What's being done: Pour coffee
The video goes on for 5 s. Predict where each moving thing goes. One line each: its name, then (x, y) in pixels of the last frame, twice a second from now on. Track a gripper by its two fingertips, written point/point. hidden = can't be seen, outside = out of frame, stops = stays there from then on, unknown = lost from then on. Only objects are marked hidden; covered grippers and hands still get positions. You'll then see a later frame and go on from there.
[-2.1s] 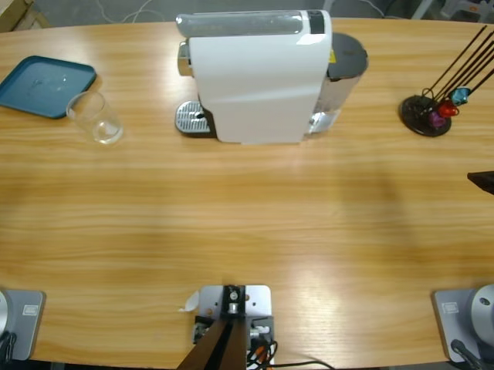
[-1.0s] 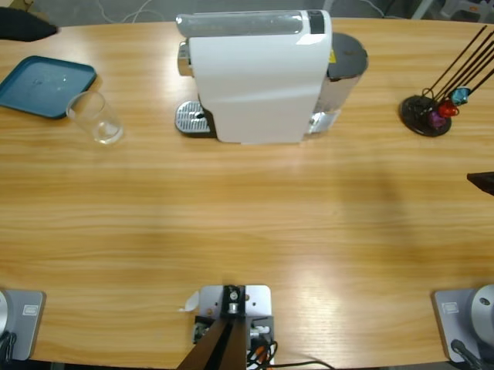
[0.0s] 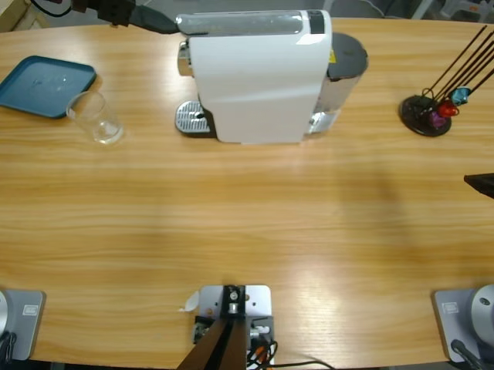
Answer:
silver coffee machine lever: (239, 24) (239, 22) (259, 17) (278, 12) (298, 6) stops
blue coffee capsule: (460, 96) (460, 96) (460, 96) (460, 96) (460, 96) hidden hidden hidden hidden (463, 89) (486, 62)
robot's left gripper: (177, 4)/outside (176, 6)/(176, 6) outside outside (72, 2)/(114, 66) outside/(24, 219) (0, 146)/(26, 220) (0, 146)/(26, 220) (2, 148)/(27, 221) (7, 155)/(32, 227) (10, 160)/(35, 231)
robot's right gripper: outside outside outside outside outside (458, 106)/(492, 106) (456, 102)/(480, 104) (460, 104)/(466, 104) (464, 104)/(464, 104) (467, 101)/(467, 101) outside

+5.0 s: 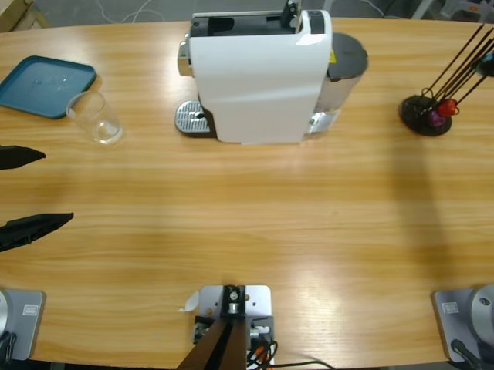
blue coffee capsule: (486, 62) hidden hidden hidden (205, 9) (213, 6) (215, 16) (215, 22) hidden hidden hidden
robot's left gripper: (10, 160)/(35, 231) (9, 161)/(35, 232) (6, 166)/(31, 236) outside/(23, 235) outside/(22, 235) outside/(22, 235) outside/(23, 236) outside/(23, 236) outside/(16, 235) outside outside
robot's right gripper: outside outside (434, 47)/(434, 47) outside outside outside (236, 3)/(236, 3) (233, 45)/outside (200, 10)/(200, 10) (373, 29)/(373, 29) outside

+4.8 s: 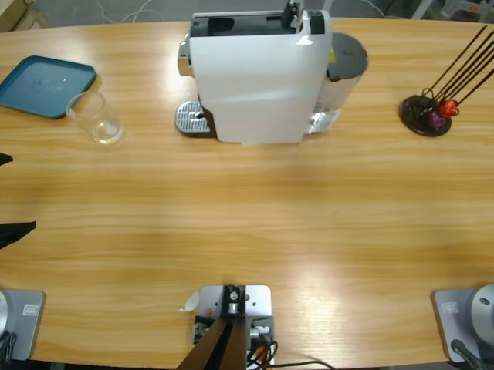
silver coffee machine lever: (298, 6) (294, 6) (285, 7) (256, 9) (239, 13) (239, 18) (239, 24) stops
robot's left gripper: outside outside outside outside outside outside outside outside outside/(14, 137) (36, 99)/(83, 117) (66, 98)/(107, 113)
robot's right gripper: outside outside outside outside (207, 4)/(207, 4) (208, 13)/(208, 13) (212, 31)/(212, 31) outside (327, 167)/(360, 108) (336, 208)/(363, 151) (316, 206)/(344, 155)

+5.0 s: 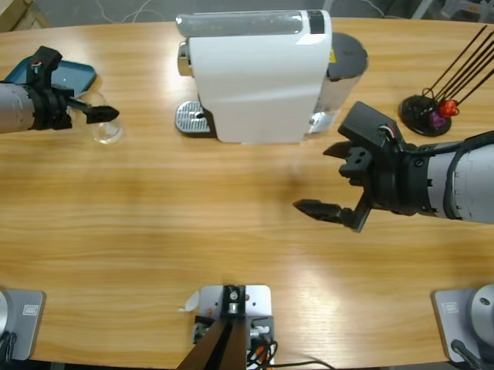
clear glass cup: (95, 117) (95, 117) (95, 117) (96, 117) (108, 117) (126, 107) (144, 94) (166, 99) (176, 95) (182, 100) (182, 99)
robot's left gripper: (66, 98)/(107, 113) (66, 103)/(107, 118) (67, 111)/(107, 123) (79, 113)/(111, 121) (90, 121)/(95, 122) (118, 99)/(122, 102) (147, 98)/(150, 103) (165, 96)/(167, 101) (174, 92)/(177, 97) (179, 96)/(182, 102) (180, 91)/(185, 101)
robot's right gripper: (316, 206)/(344, 155) (306, 205)/(335, 156) (303, 203)/(332, 155) (303, 205)/(331, 156) (301, 207)/(329, 158) (301, 207)/(329, 159) (301, 207)/(329, 159) (296, 209)/(323, 162) (299, 211)/(326, 163) stops

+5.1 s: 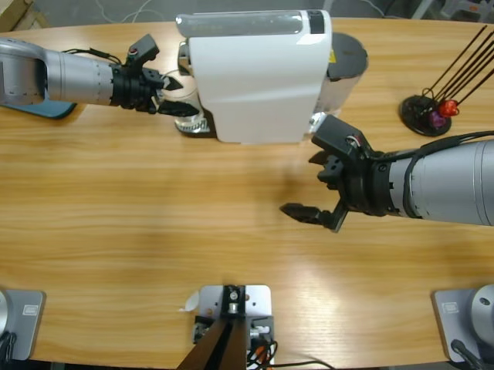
robot's left gripper: (179, 91)/(186, 103) (176, 83)/(194, 117) (157, 90)/(176, 122) (85, 101)/(114, 134) (66, 128)/(95, 176) (59, 127)/(89, 175) stops
robot's right gripper: (300, 212)/(327, 164) (300, 212)/(327, 164) (302, 212)/(327, 166) (352, 177)/(352, 177) outside (336, 5)/(336, 5) (333, 7)/(333, 7) (336, 7)/(336, 7) (331, 8)/(331, 8) (312, 21)/(346, 9) outside

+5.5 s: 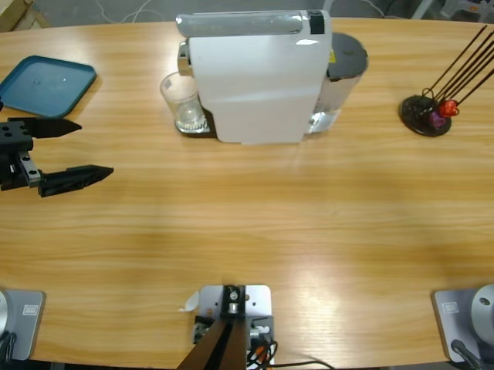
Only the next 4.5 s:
robot's left gripper: (59, 127)/(90, 175) (59, 125)/(90, 174) (59, 125)/(91, 174) (61, 126)/(92, 174) (61, 126)/(92, 174) (61, 126)/(92, 174) (56, 125)/(88, 174) (52, 123)/(85, 172) (19, 134)/(49, 188) outside/(12, 195)
robot's right gripper: outside outside outside (331, 4)/(331, 4) (330, 11)/(330, 11) (335, 13)/(335, 13) outside outside outside (431, 117)/(467, 83)

